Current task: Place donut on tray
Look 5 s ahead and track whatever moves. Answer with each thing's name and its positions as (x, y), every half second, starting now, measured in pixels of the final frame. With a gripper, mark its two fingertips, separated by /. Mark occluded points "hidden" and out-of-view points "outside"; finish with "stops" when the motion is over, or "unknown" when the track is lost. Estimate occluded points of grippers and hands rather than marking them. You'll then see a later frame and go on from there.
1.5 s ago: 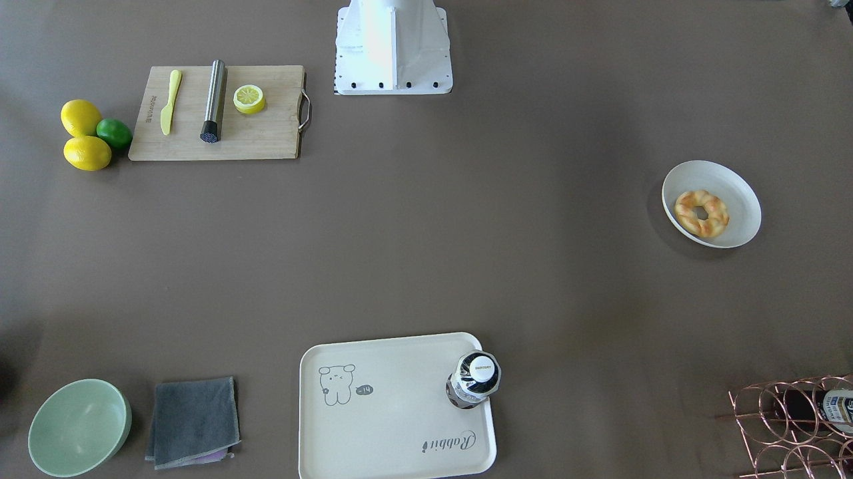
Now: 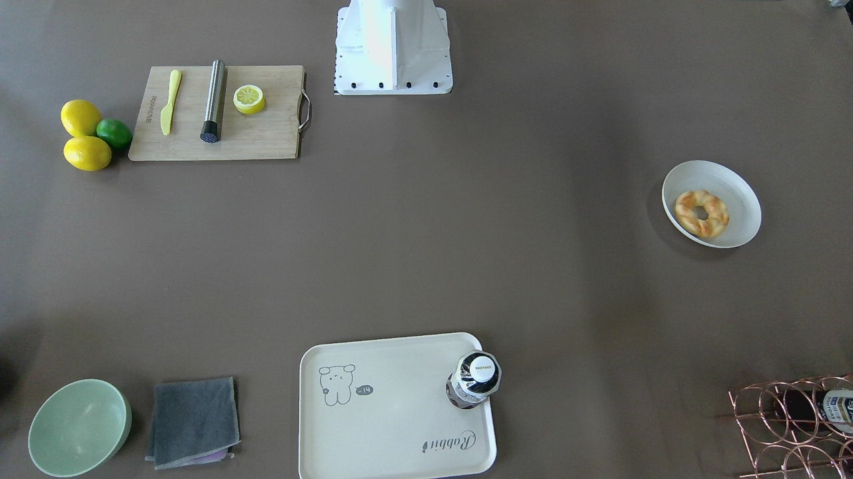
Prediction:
robot's left gripper: outside outside outside outside outside outside outside/(843, 187) (849, 193)/(803, 186) (805, 204)/(766, 197) (794, 208)/(755, 200) (781, 208)/(744, 199)

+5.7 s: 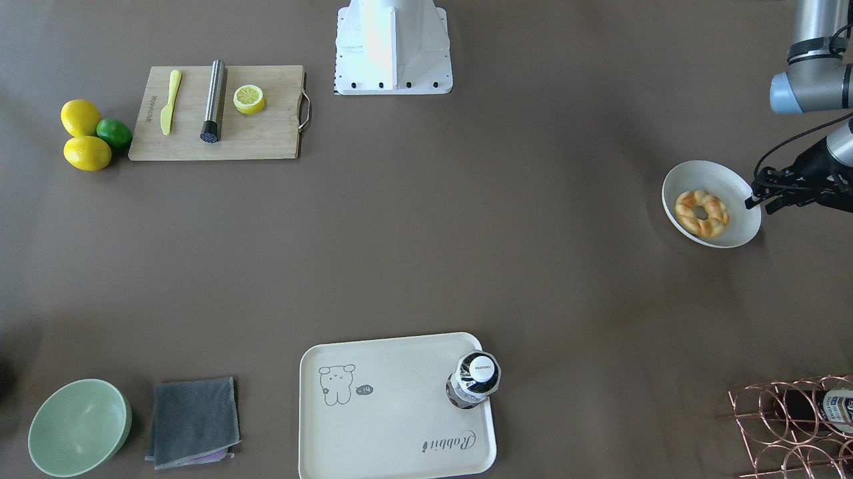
white shallow bowl: (712, 204) (706, 199) (700, 195) (691, 193) (658, 203) (593, 201) (520, 196) (447, 191) (421, 188) (401, 186) (380, 184)
golden twisted donut: (701, 213) (695, 209) (689, 205) (681, 202) (651, 215) (589, 215) (518, 210) (447, 205) (421, 202) (401, 200) (380, 197)
robot's left gripper: (767, 210)/(747, 206) (762, 213)/(749, 209) (753, 211)/(753, 211) (737, 201)/(736, 200) (713, 204)/(713, 204) (623, 201)/(622, 201) (526, 187)/(525, 187) (499, 180)/(498, 180) (482, 176)/(481, 176) (456, 172)/(455, 172) (440, 171)/(439, 171)
robot's right gripper: outside outside outside outside outside outside outside (27, 216)/outside (147, 215)/(98, 219) (264, 193)/(216, 197) (301, 180)/(254, 184)

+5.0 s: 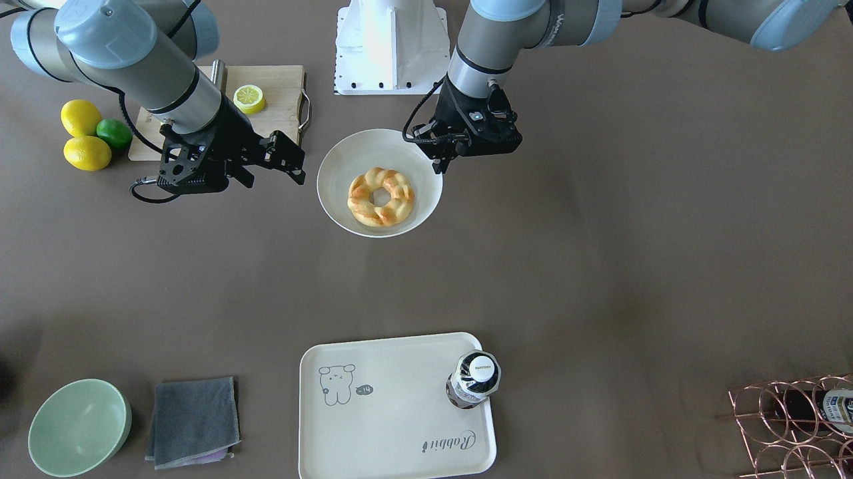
white shallow bowl: (380, 184) (377, 183) (373, 183) (371, 182) (371, 182) (371, 182) (370, 183) (369, 185) (361, 206) (351, 231) (341, 255)
golden twisted donut: (380, 197) (377, 197) (374, 197) (372, 197) (372, 197) (372, 197) (371, 197) (371, 198) (361, 220) (350, 245) (339, 270)
robot's left gripper: (440, 171)/(439, 171) (432, 170)/(431, 170) (430, 169)/(429, 169) (430, 169)/(429, 169) (430, 169)/(429, 169) (430, 168)/(428, 168) (441, 166)/(416, 168) (453, 160)/(405, 164) (482, 168)/(432, 173) (580, 185)/(530, 186) (629, 186)/(581, 191)
robot's right gripper: (302, 180)/(255, 184) (326, 170)/(281, 174) (330, 171)/(289, 175) (323, 175)/(302, 178) (317, 177)/(309, 178) (315, 178)/(313, 178) (313, 179)/(312, 179) (313, 180)/(311, 180) (306, 178)/(304, 178) (285, 180)/(284, 180) (283, 233)/(281, 233)

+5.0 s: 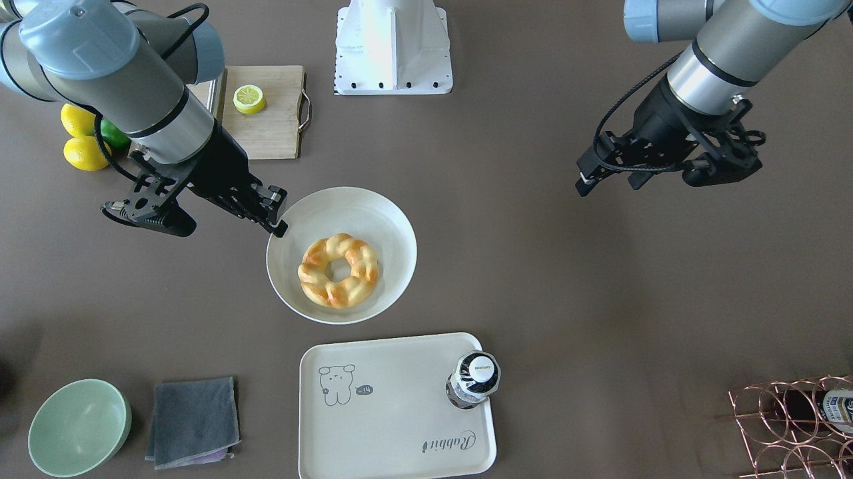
white shallow bowl: (341, 255) (347, 317) (354, 379) (360, 401) (366, 400) (372, 399) (372, 406) (372, 413) stops
golden twisted donut: (339, 270) (343, 331) (348, 391) (353, 413) (360, 411) (366, 410) (367, 417) (368, 424) stops
robot's left gripper: (631, 186)/(582, 191) (693, 189)/(646, 197) (829, 203)/(774, 202) outside/(847, 189) outside outside outside outside outside outside outside
robot's right gripper: (283, 235)/(281, 235) (291, 324)/(290, 323) (304, 359)/(303, 358) (325, 355)/(324, 354) (333, 348)/(332, 347) (330, 359)/(329, 359) (325, 377)/(324, 376) (334, 382)/(323, 372) (334, 389)/(298, 361) (227, 312)/(184, 287) (48, 242)/outside

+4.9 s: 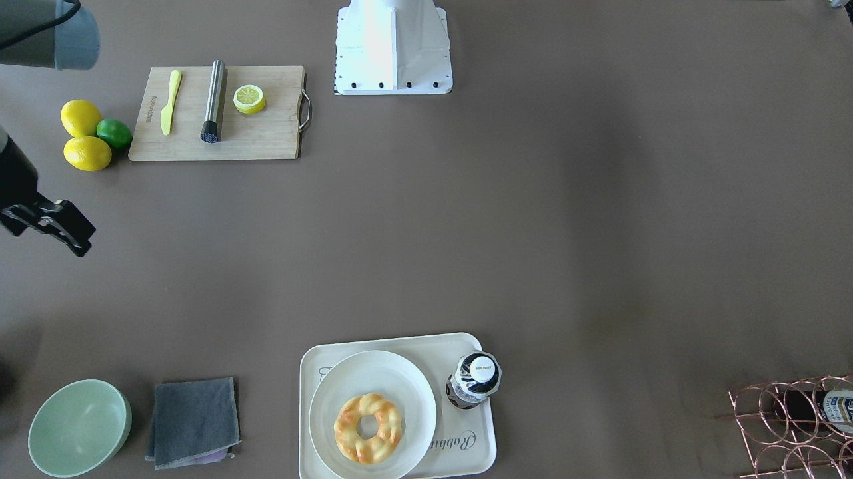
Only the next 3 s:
robot's right gripper: (91, 253)/(33, 235) outside outside outside outside outside outside

